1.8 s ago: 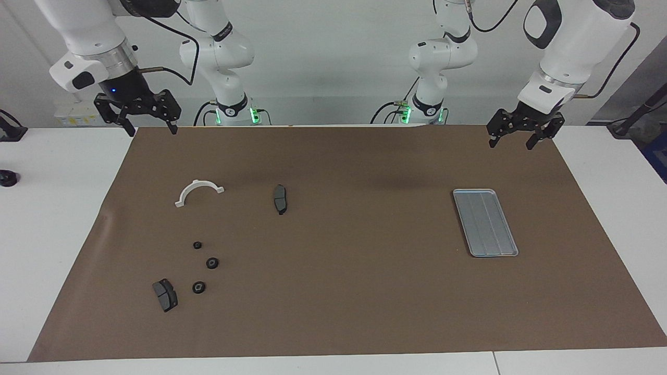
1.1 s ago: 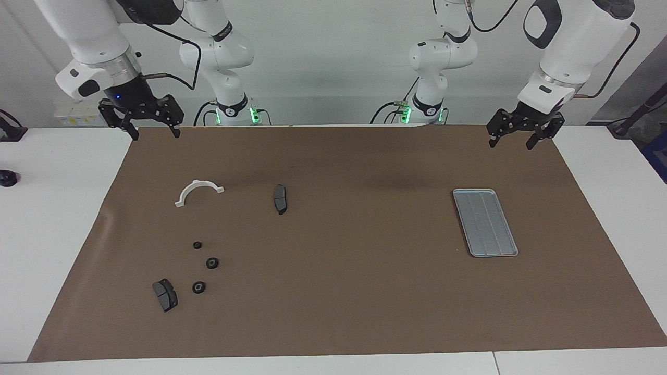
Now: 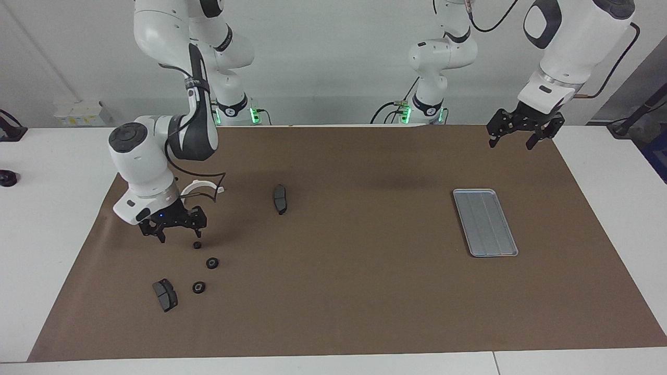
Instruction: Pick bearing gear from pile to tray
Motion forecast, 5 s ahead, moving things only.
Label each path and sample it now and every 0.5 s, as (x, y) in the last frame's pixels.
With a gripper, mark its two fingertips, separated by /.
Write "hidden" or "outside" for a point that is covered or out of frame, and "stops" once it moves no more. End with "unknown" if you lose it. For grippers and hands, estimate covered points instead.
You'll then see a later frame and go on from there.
small black bearing gear: (197, 245) (197, 245) (197, 245) (197, 245) (207, 246) (243, 247) (300, 247) (352, 233) (369, 229) stops
robot's left gripper: (494, 144)/(529, 146) (494, 144)/(529, 146) (494, 144)/(529, 146) (494, 144)/(529, 146) (494, 144)/(529, 146) (494, 144)/(529, 146) (494, 144)/(529, 146) (494, 144)/(529, 146) (494, 145)/(528, 146) (454, 187)/(485, 186) (378, 224)/(407, 219)
robot's right gripper: (164, 240)/(198, 235) (177, 248)/(202, 244) (184, 251)/(205, 248) (190, 249)/(203, 247) (198, 248)/(206, 247) (235, 252)/(244, 251) (295, 252)/(303, 251) (356, 235)/(363, 233) (359, 229)/(383, 226) (310, 258)/(337, 256) (231, 282)/(261, 279)

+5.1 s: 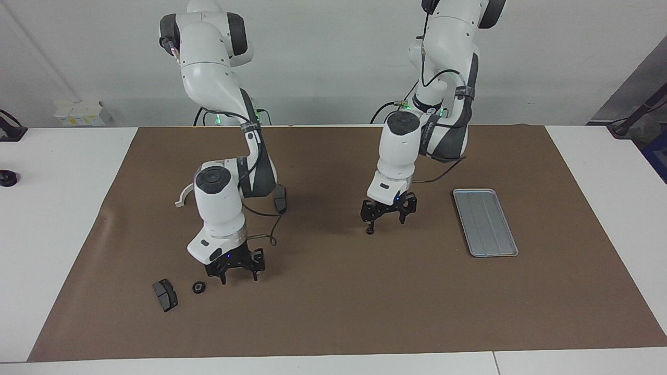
small black bearing gear: (370, 230) (370, 230) (370, 230) (371, 231) (392, 229) (454, 225) (490, 228) (485, 231) stops
black bearing gear: hidden hidden hidden (212, 262) (232, 261) (291, 258) (346, 248) (368, 240) (373, 237) stops
robot's left gripper: (373, 228)/(401, 222) (367, 240)/(384, 236) (364, 237)/(377, 235) (368, 237)/(376, 235) (379, 237)/(386, 235) (457, 227)/(464, 225) (496, 232)/(503, 231) (483, 236)/(493, 235) (476, 222)/(506, 220) (407, 221)/(436, 217) (367, 239)/(392, 235)
robot's right gripper: (225, 282)/(255, 279) (199, 277)/(227, 273) (204, 267)/(222, 265) (205, 263)/(217, 262) (218, 263)/(231, 262) (288, 261)/(300, 257) (344, 255)/(355, 251) (372, 240)/(382, 236) (363, 240)/(377, 235) (319, 243)/(336, 239) (218, 266)/(243, 262)

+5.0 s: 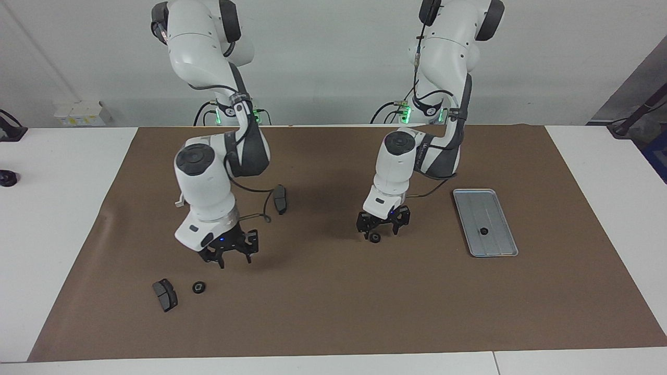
black bearing gear: (374, 237) (374, 237) (374, 237) (380, 238) (415, 232) (477, 213) (471, 202) stops
black bearing gear: (199, 286) (199, 286) (199, 286) (199, 286) (200, 287) (202, 288) (214, 287) (279, 276) (351, 246) (366, 234) (366, 232)
robot's left gripper: (367, 239)/(393, 234) (367, 243)/(388, 239) (367, 243)/(386, 240) (371, 243)/(381, 241) (415, 238)/(425, 235) (483, 219)/(494, 218) (470, 206)/(479, 205) (466, 205)/(490, 204) (470, 200)/(502, 199) (465, 195)/(498, 194) (448, 209)/(479, 207)
robot's right gripper: (221, 266)/(246, 261) (179, 275)/(206, 271) (181, 286)/(206, 283) (186, 285)/(209, 282) (191, 285)/(208, 282) (195, 285)/(206, 283) (203, 286)/(214, 284) (272, 276)/(283, 272) (344, 247)/(354, 243) (369, 227)/(383, 223) (342, 226)/(362, 222)

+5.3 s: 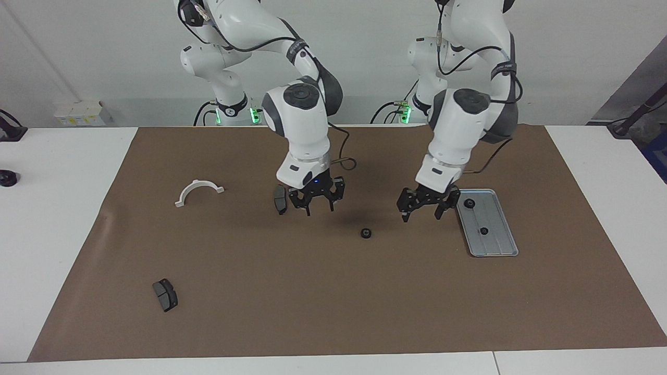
black bearing gear: (366, 232) (366, 232) (366, 232) (366, 232) (365, 233) (365, 233) (365, 233) (406, 232) (484, 221) (492, 210) (487, 205)
robot's left gripper: (409, 220)/(439, 217) (352, 233)/(380, 227) (357, 235)/(372, 232) (358, 236)/(371, 233) (360, 235)/(373, 232) (356, 234)/(374, 230) (360, 234)/(369, 232) (395, 236)/(404, 232) (488, 219)/(498, 218) (488, 208)/(497, 207) (482, 204)/(492, 203)
robot's right gripper: (311, 215)/(332, 210) (239, 197)/(264, 193) (151, 159)/(188, 152) (126, 157)/(163, 151) (123, 156)/(162, 152) (146, 154)/(183, 159) (163, 154)/(200, 157) stops

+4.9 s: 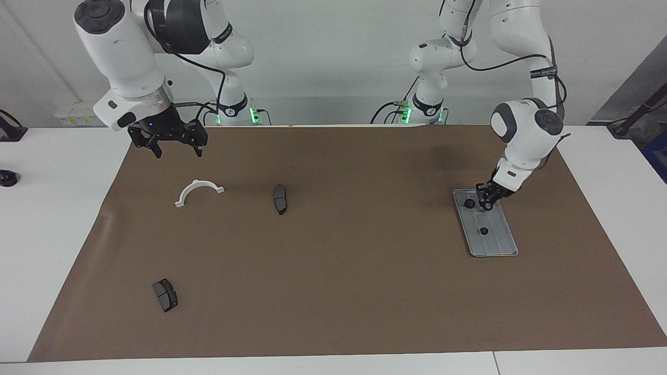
robot's left gripper: (483, 205)/(492, 204) (481, 206)/(506, 205) (460, 199)/(489, 202) (482, 170)/(516, 173) (495, 143)/(530, 146) stops

